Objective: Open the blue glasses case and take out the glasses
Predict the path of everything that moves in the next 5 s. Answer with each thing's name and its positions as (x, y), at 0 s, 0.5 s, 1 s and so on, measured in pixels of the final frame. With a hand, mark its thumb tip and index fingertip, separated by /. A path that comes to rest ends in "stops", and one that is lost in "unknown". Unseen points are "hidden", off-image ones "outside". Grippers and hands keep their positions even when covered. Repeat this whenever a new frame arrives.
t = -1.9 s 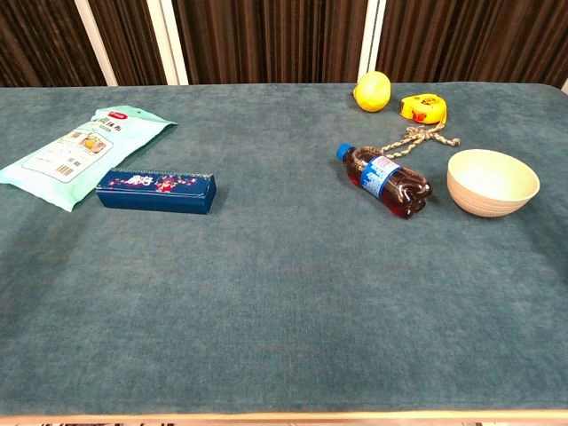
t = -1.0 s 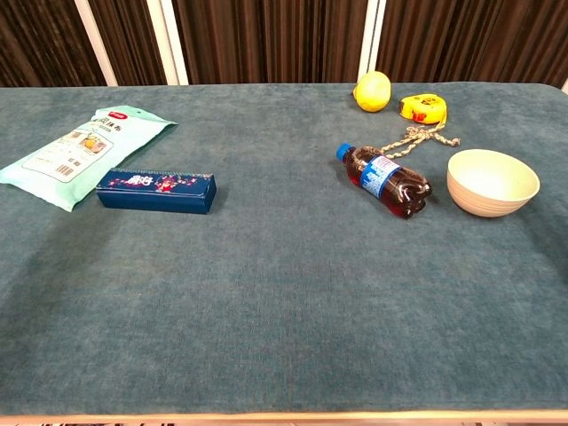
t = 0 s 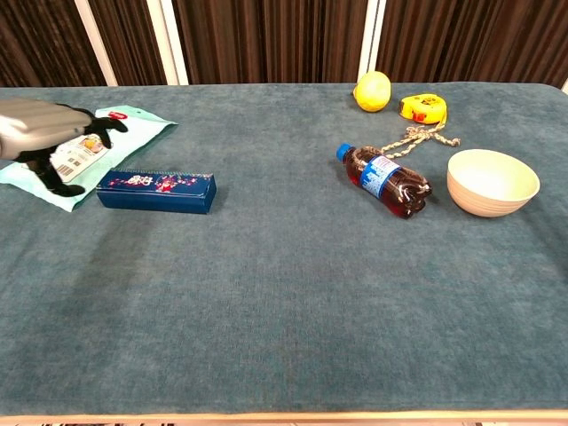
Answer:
blue glasses case: (156, 191) (156, 191) (156, 191) (156, 191) (157, 190) (158, 185) (162, 183) (162, 184) (162, 184) (152, 192) (143, 227)
left robot hand: (84, 190)/(127, 130) (108, 194)/(147, 145) (110, 193)/(149, 147) (113, 186)/(150, 149) (116, 181)/(152, 150) (130, 164)/(159, 135) (136, 148)/(163, 116) (98, 169)/(130, 143) (84, 198)/(114, 179) (78, 213)/(100, 201) (129, 254)/(159, 228)

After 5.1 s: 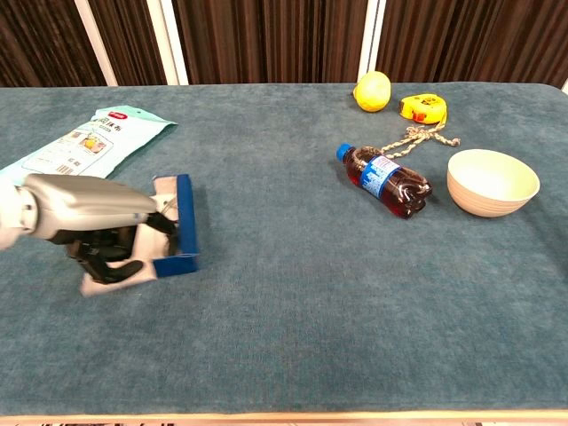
blue glasses case: (142, 235) (148, 245) (148, 252) (133, 262) (124, 265) (124, 265) (124, 265) (122, 265) (122, 248) (110, 222) (104, 214)
wire-framed glasses: (171, 225) (178, 233) (177, 237) (158, 238) (146, 236) (146, 236) (146, 236) (145, 236) (139, 219) (122, 195) (115, 193)
left robot hand: (142, 264)/(175, 234) (174, 219)/(208, 198) (165, 207)/(194, 190) (112, 217)/(136, 200) (71, 224)/(97, 200) (122, 225)/(138, 206) (143, 224)/(155, 210) (144, 222)/(154, 211) (138, 205)/(146, 193) (119, 179)/(127, 168) (113, 174)/(121, 162)

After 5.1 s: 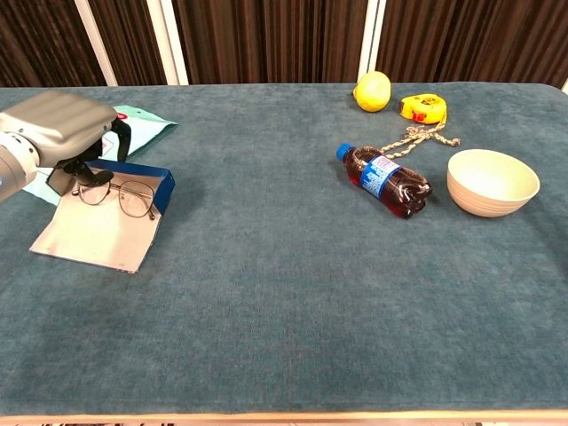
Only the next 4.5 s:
blue glasses case: (103, 215) (110, 209) (131, 210) stops
wire-framed glasses: (115, 195) (105, 232) (118, 233) (118, 233) (118, 233) (118, 233) (122, 234) (125, 235) (172, 239) (232, 256)
left robot hand: (113, 175)/(121, 162) (118, 170)/(125, 157) (137, 184)/(154, 137) (112, 190)/(123, 165) (99, 215)/(107, 199) (110, 224)/(116, 214) (122, 226)/(126, 220) (128, 227)/(130, 223) (172, 231)/(175, 227) (230, 252)/(245, 230)

